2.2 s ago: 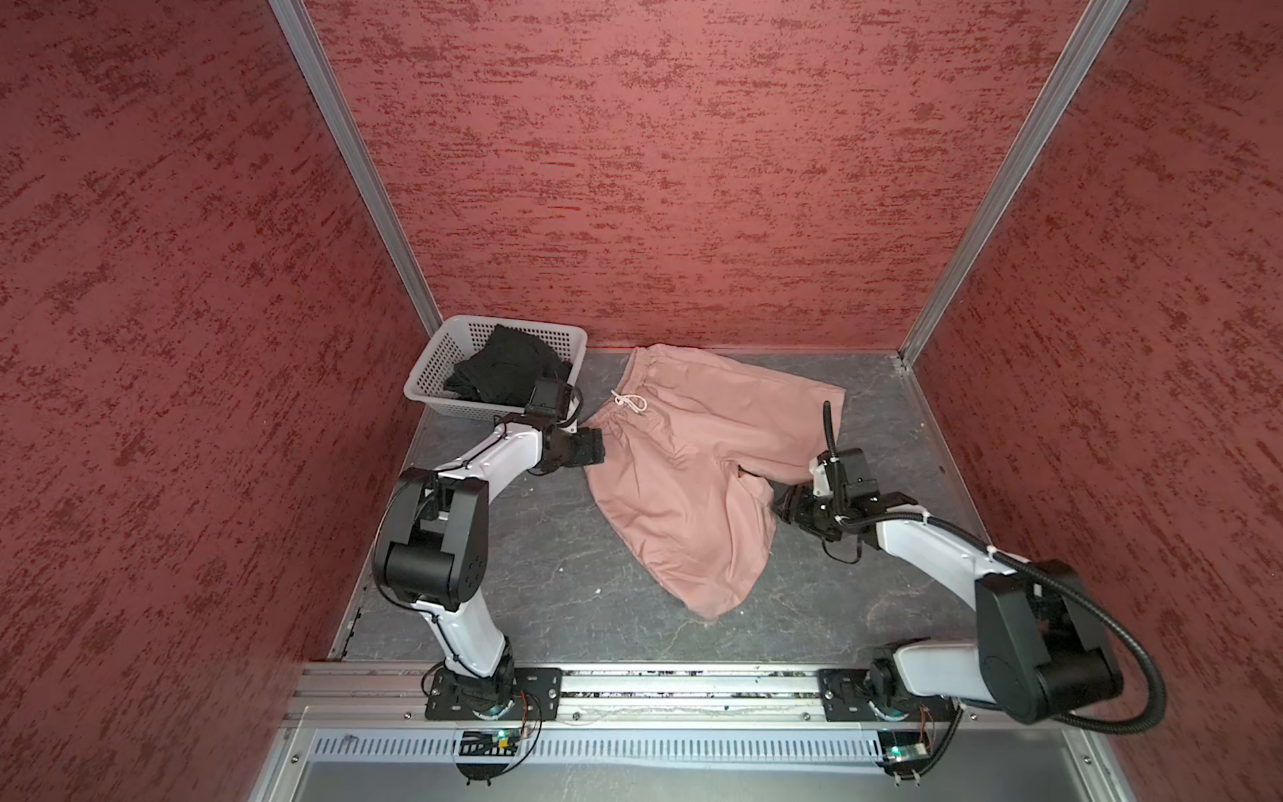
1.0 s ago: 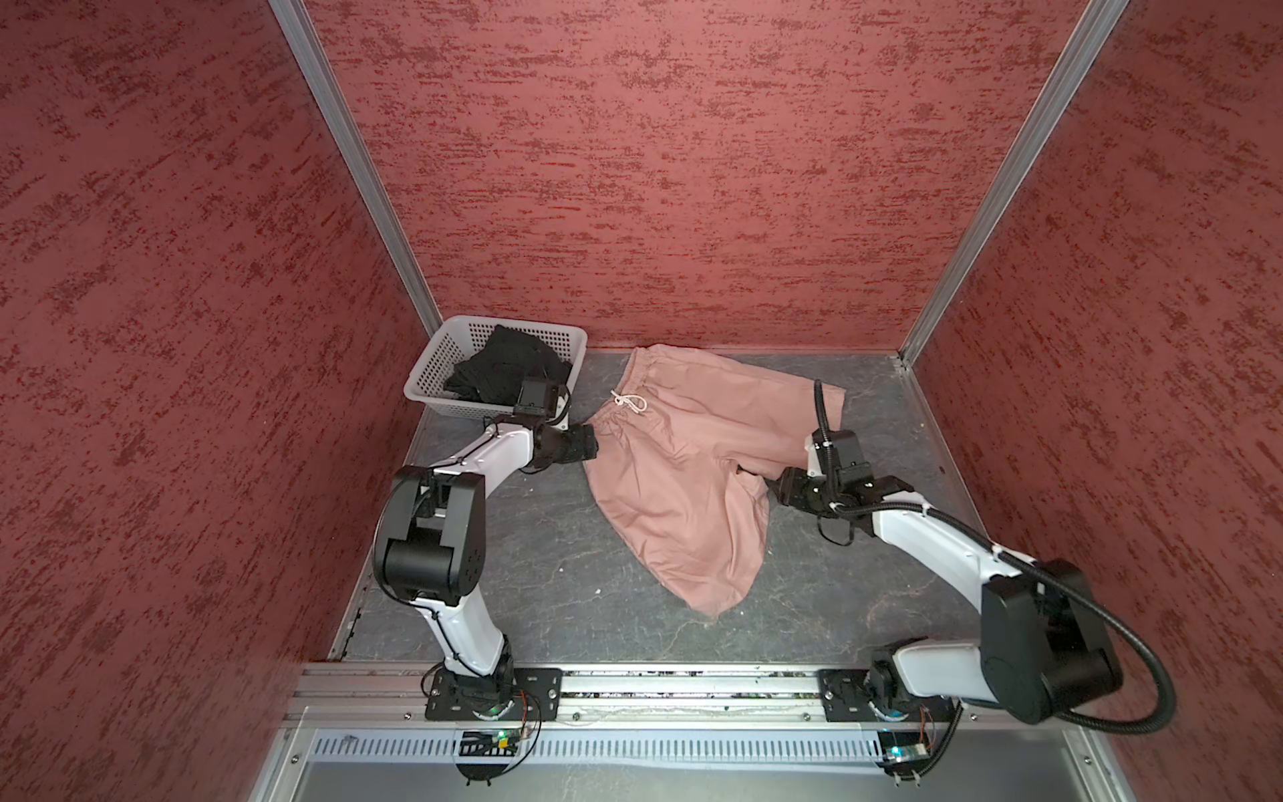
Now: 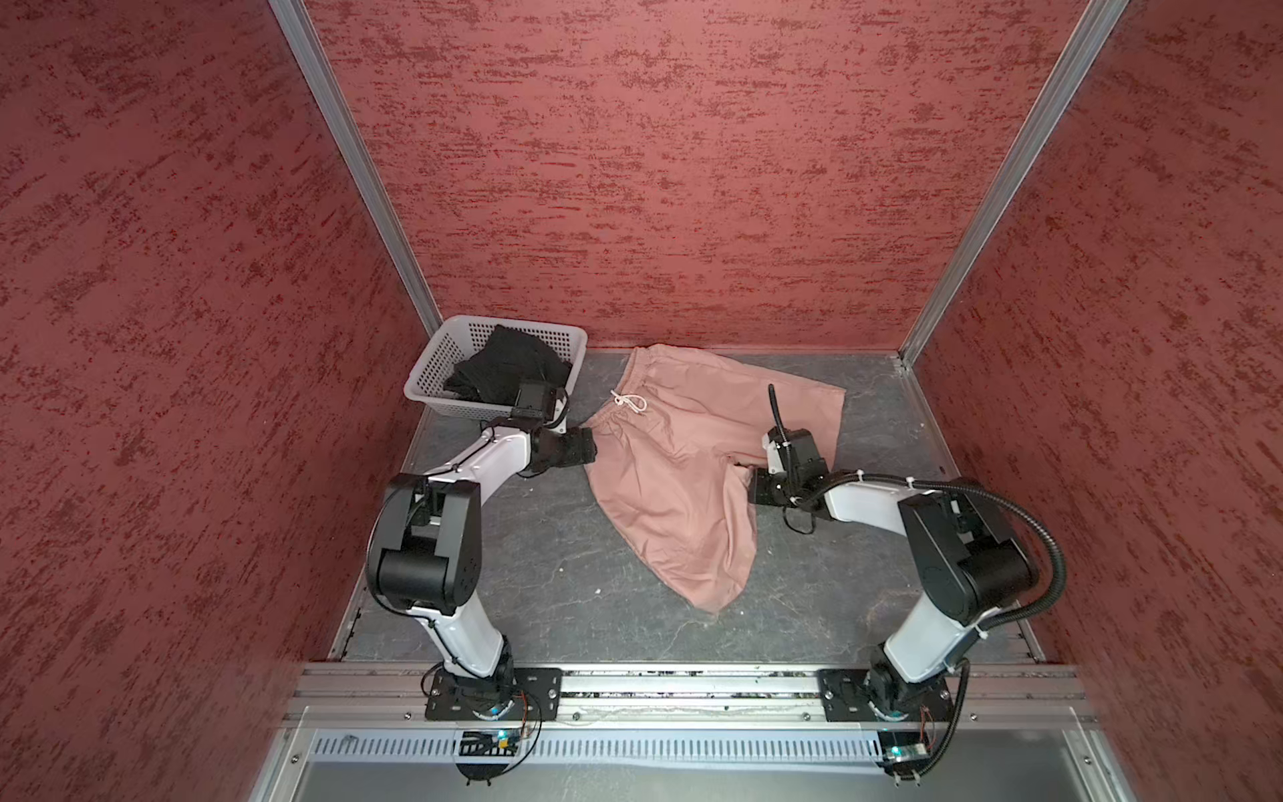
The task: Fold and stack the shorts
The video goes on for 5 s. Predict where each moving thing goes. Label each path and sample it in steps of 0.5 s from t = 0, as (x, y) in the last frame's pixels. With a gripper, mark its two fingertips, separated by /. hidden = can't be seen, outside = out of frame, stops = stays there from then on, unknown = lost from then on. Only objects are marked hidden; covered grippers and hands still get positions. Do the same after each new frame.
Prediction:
robot's left gripper: (559, 457)/(595, 451) (557, 456)/(593, 450) (559, 457)/(595, 451) (558, 459)/(595, 453) (558, 461)/(595, 455) (559, 457)/(595, 452) (559, 453)/(597, 447) (561, 451)/(599, 445) (571, 450)/(609, 444) (588, 450)/(601, 447) (583, 477)/(583, 477)
robot's right gripper: (750, 487)/(751, 487) (765, 476)/(765, 476) (756, 490)/(781, 492) (733, 480)/(751, 478) (760, 474)/(761, 474) (780, 504)/(808, 505) (773, 510)/(799, 513) (796, 497)/(796, 497) (799, 497)/(830, 500) (762, 518)/(787, 522) (767, 533)/(796, 540)

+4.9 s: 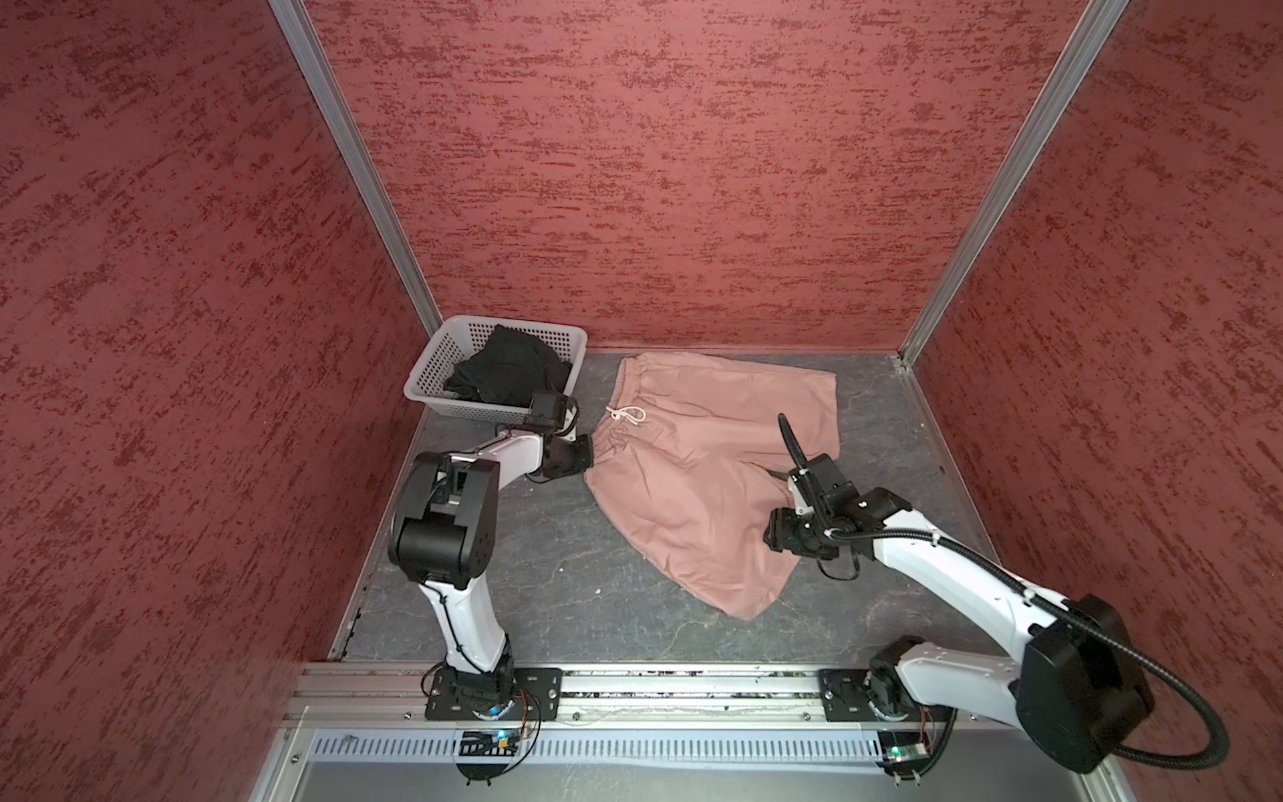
pink drawstring shorts: (718, 465) (690, 491) stops
robot's left gripper: (589, 462)/(589, 462) (565, 516)/(565, 516) (564, 501)/(565, 501) (560, 499)/(561, 499) (557, 501)/(558, 501) (554, 501)/(555, 501) (552, 503)/(553, 503) (551, 506)/(553, 506) (547, 513)/(547, 513) (548, 522)/(548, 522) (549, 510)/(550, 510)
robot's right gripper: (766, 538)/(795, 544) (787, 511)/(813, 521) (730, 602)/(760, 594) (722, 641)/(756, 620) (731, 640)/(764, 622) (733, 641)/(767, 624) (732, 646)/(761, 625) (773, 625)/(776, 623) (790, 583)/(790, 582) (818, 543)/(818, 543) (812, 491)/(813, 491)

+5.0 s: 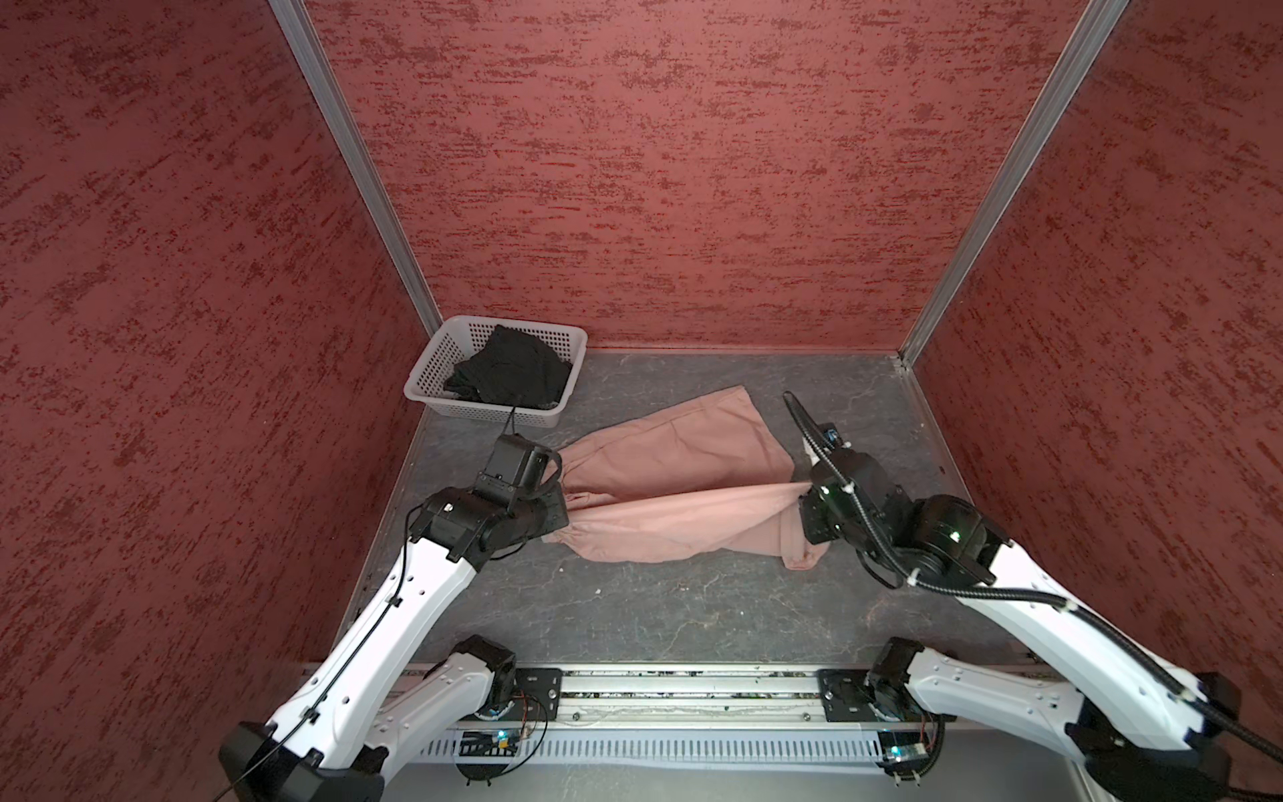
pink drawstring shorts: (686, 487) (682, 481) (678, 459) (688, 479) (675, 488) (660, 481) (645, 475) (634, 469) (637, 469) (638, 469) (650, 480)
robot's left gripper: (549, 510)/(550, 510) (544, 488)/(544, 488) (549, 472)/(549, 472) (559, 518)/(559, 518) (541, 502)/(541, 501) (528, 483)/(529, 483) (513, 489)/(525, 482) (482, 482)/(526, 455) (497, 529)/(538, 498) (495, 522)/(535, 491) (522, 489)/(567, 468)
robot's right gripper: (812, 491)/(813, 491) (776, 441)/(776, 441) (797, 423)/(798, 423) (824, 451)/(824, 451) (782, 430)/(782, 429) (727, 387)/(727, 387) (706, 389)/(723, 377) (723, 408)/(756, 396) (734, 448)/(769, 441) (730, 454)/(746, 454) (767, 487)/(772, 488)

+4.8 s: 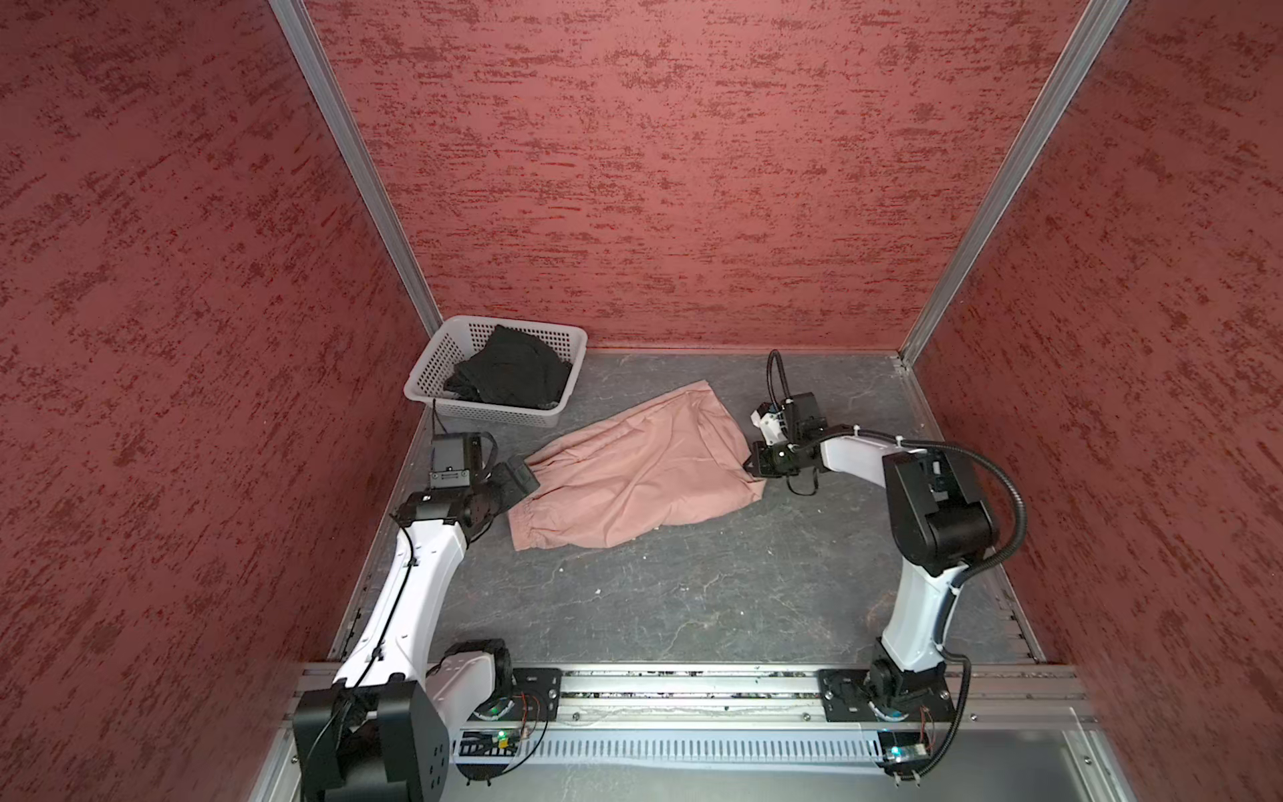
pink drawstring shorts: (641, 473) (661, 487) (662, 491) (658, 493) (658, 493) (658, 493) (650, 495) stops
robot's left gripper: (490, 506)/(532, 475) (555, 476)/(600, 462) (557, 496)/(600, 481) (552, 509)/(594, 493) (546, 508)/(588, 491) (551, 502)/(594, 486) (536, 505)/(576, 483) (520, 462)/(562, 442) (541, 473)/(579, 454) (534, 461)/(571, 440) (480, 486)/(520, 454)
robot's right gripper: (746, 466)/(747, 466) (779, 492)/(809, 496) (744, 520)/(777, 509) (754, 503)/(766, 498) (789, 497)/(811, 498) (745, 505)/(749, 505) (778, 531)/(784, 533) (746, 435)/(760, 436) (718, 436)/(721, 436) (738, 433)/(748, 436) (661, 457)/(668, 455)

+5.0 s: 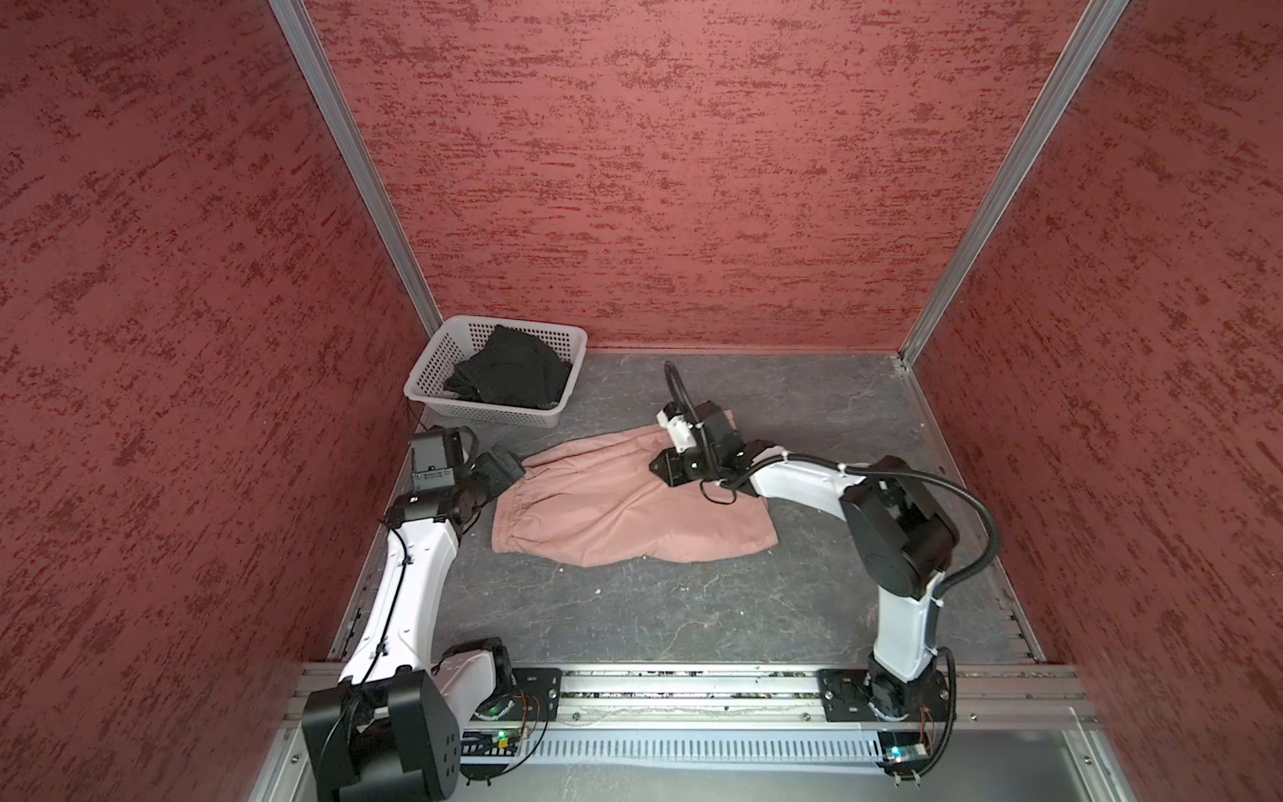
pink drawstring shorts: (641, 495) (673, 494) (718, 497) stops
robot's left gripper: (478, 492)/(518, 459) (483, 508)/(521, 473) (524, 517)/(559, 486) (494, 481)/(534, 452) (467, 492)/(513, 462) (438, 486)/(488, 455) (447, 488)/(496, 457) (459, 492)/(504, 462) (522, 530)/(551, 497) (561, 527)/(587, 495) (580, 524)/(607, 494)
robot's right gripper: (654, 464)/(661, 463) (668, 489)/(672, 489) (727, 494)/(737, 494) (654, 502)/(674, 483) (596, 546)/(615, 509) (588, 559)/(606, 512) (592, 543)/(607, 502) (608, 523)/(609, 520) stops

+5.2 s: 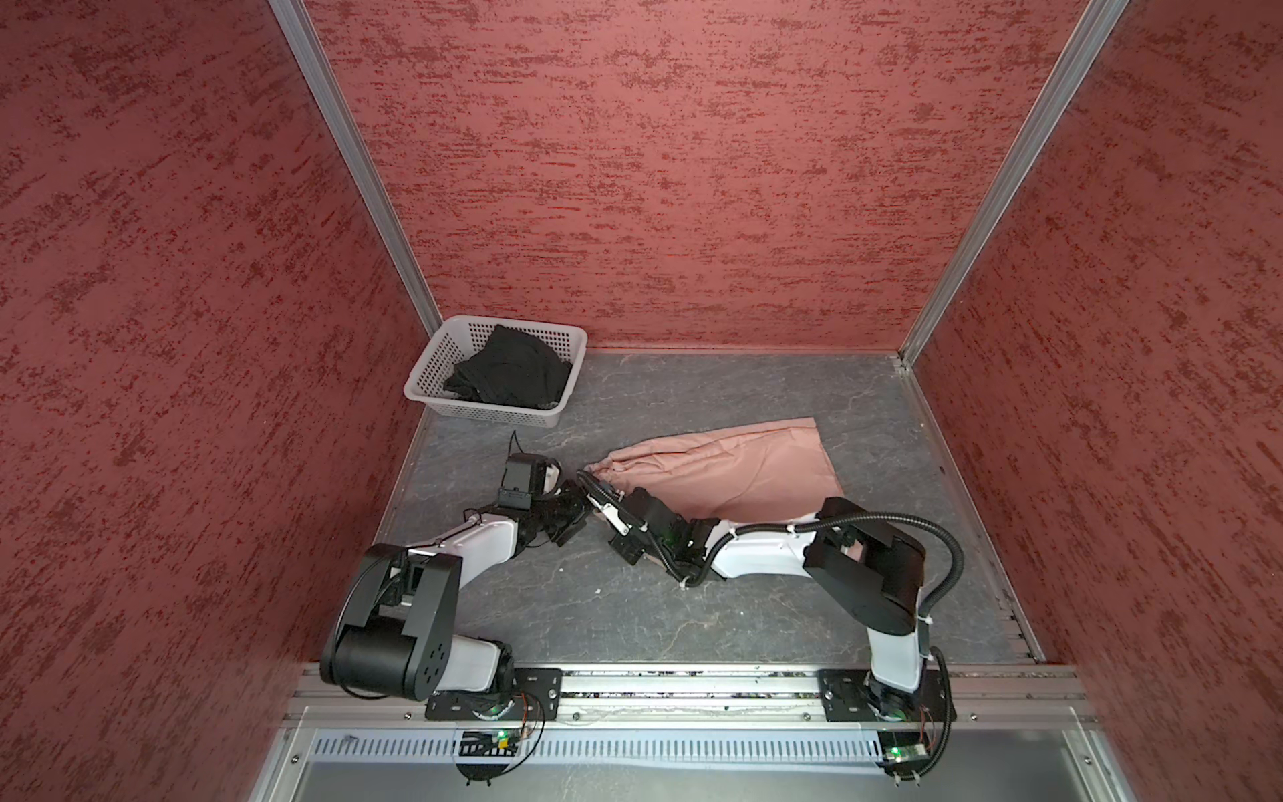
pink drawstring shorts: (726, 493) (718, 496) (710, 499) (702, 501) (676, 511) (661, 515) (651, 514) (641, 517) (648, 514) (663, 512) (675, 517)
robot's left gripper: (586, 520)/(613, 490) (593, 502)/(617, 480) (607, 486)/(609, 485) (594, 476)/(596, 475) (579, 476)/(581, 475) (553, 474)/(555, 474) (551, 463)/(553, 463) (562, 463)/(564, 462) (583, 461)/(584, 461) (636, 465)/(638, 465) (689, 463)/(690, 463)
robot's right gripper: (610, 520)/(612, 518) (606, 523)/(608, 520) (593, 534)/(610, 513) (658, 484)/(660, 483) (640, 520)/(641, 519) (648, 484)/(659, 482) (624, 480)/(627, 479) (592, 478)/(604, 474) (698, 456)/(721, 456) (702, 478)/(714, 479) (695, 475)/(706, 477)

